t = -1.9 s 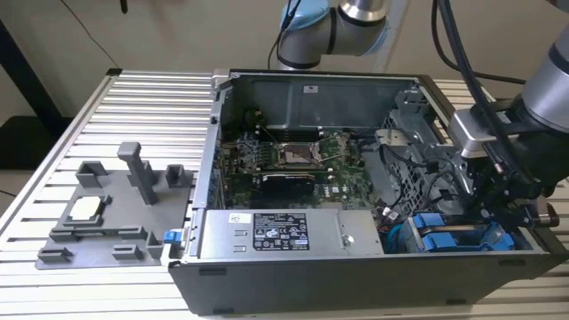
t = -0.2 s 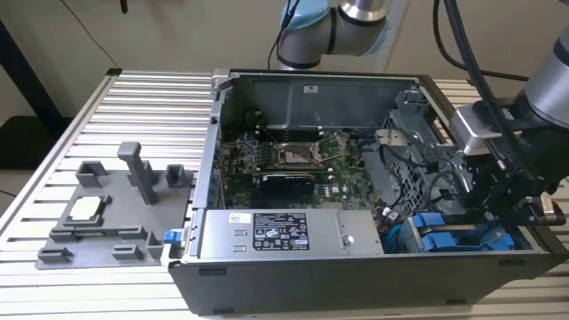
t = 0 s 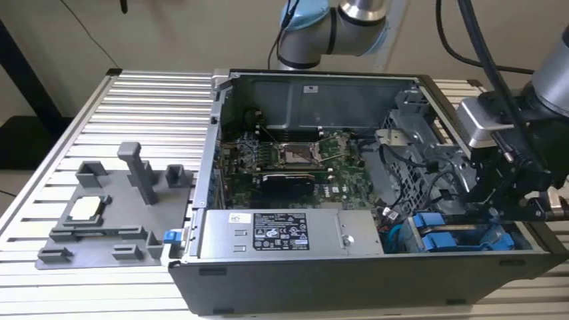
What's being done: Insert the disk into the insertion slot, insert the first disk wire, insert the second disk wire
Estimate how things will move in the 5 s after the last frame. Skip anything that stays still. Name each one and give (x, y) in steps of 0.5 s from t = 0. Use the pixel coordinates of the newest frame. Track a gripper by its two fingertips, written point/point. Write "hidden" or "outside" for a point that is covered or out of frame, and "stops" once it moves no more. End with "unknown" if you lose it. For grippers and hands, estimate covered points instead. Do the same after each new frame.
gripper: (474, 200)/(483, 216) (483, 190)/(493, 206) (494, 179)/(504, 195) (496, 175)/(507, 191) (493, 171)/(503, 186) (485, 162)/(495, 176) (478, 154)/(488, 168) (476, 152)/(485, 166) (466, 153)/(475, 167) (455, 153)/(463, 167) (444, 153)/(452, 167)

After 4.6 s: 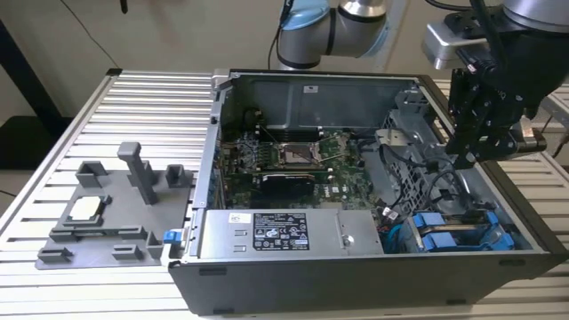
gripper: (453, 153)/(461, 167) (442, 153)/(449, 167) (429, 155)/(436, 169) (426, 158)/(434, 172) (425, 160)/(433, 173) (421, 159)/(429, 171) (420, 161)/(429, 173) (422, 164)/(427, 172) (423, 166)/(426, 169) (425, 169)/(427, 172) (430, 176)/(432, 179)

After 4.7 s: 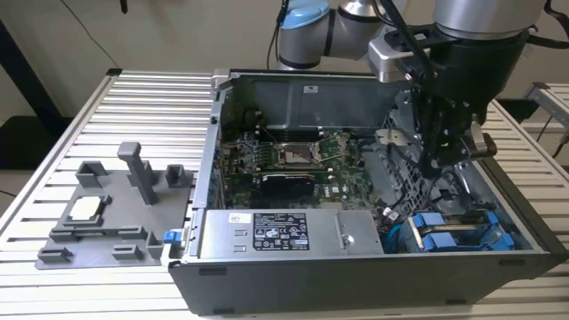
black disk cable with connector: (422, 170) (424, 172) (426, 175) (428, 178) (430, 180) (435, 180) (440, 180) (439, 177) (436, 174) stops
gripper: (427, 172)/(429, 175) (431, 179)/(434, 182) (434, 184)/(437, 188) (439, 191)/(441, 195) (446, 196)/(448, 200) (455, 197)/(458, 201) (464, 200)/(467, 204) (462, 196)/(465, 200) (457, 187)/(459, 191) stops

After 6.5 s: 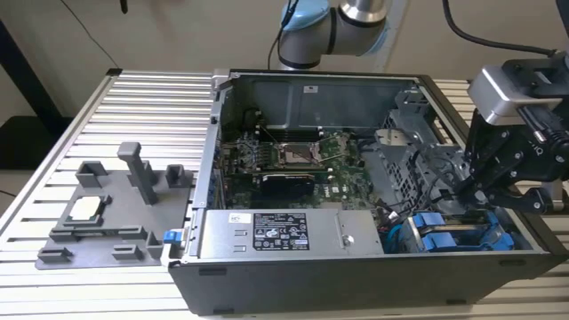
gripper: (463, 195)/(465, 199) (463, 195)/(465, 199) (463, 195)/(466, 200) (462, 197)/(464, 201) (461, 199)/(463, 203) (460, 201)/(462, 205) (459, 202)/(461, 207) (459, 204)/(461, 208) stops

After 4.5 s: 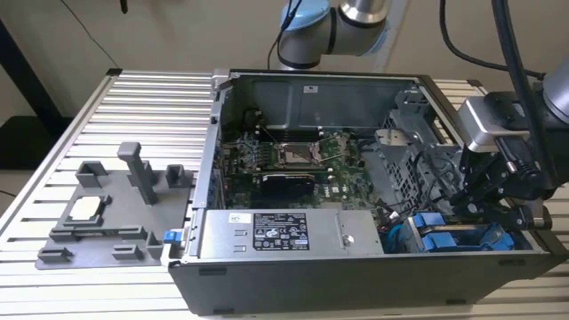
gripper: (458, 206)/(460, 210) (457, 207)/(459, 211) (457, 208)/(458, 213) (456, 209)/(458, 214) (456, 210)/(457, 215) (455, 211)/(457, 216) (454, 211)/(457, 217) (454, 208)/(458, 218) (458, 203)/(462, 213) (466, 193)/(471, 204) (475, 183)/(480, 193)

